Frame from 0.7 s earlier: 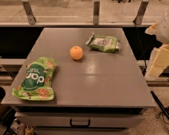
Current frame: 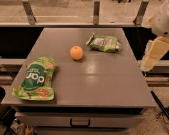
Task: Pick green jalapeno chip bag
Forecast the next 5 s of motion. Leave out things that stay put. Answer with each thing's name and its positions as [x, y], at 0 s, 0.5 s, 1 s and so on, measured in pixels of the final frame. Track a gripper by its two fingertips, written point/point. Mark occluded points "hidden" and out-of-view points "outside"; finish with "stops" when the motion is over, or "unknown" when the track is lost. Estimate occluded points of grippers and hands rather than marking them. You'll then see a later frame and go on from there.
green jalapeno chip bag: [104, 43] [104, 43] [104, 43] [104, 43] [104, 43] [104, 43] [103, 43] [102, 43] [102, 42] [102, 42] [103, 39]
robot gripper: [144, 70]/[143, 25] [136, 58]/[138, 19] [128, 46]/[134, 13] [122, 46]/[129, 20] [116, 47]/[123, 26] [110, 49]/[116, 31] [107, 50]/[112, 34] [105, 50]/[110, 37] [104, 50]/[109, 38] [104, 49]/[109, 37] [105, 46]/[110, 35]

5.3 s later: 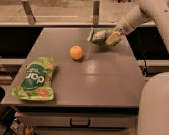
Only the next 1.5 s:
green jalapeno chip bag: [104, 37] [106, 31] [108, 25] [110, 21]
robot gripper: [107, 43]/[111, 32] [109, 37]/[113, 26] [111, 32]/[115, 20] [112, 28]/[116, 16]

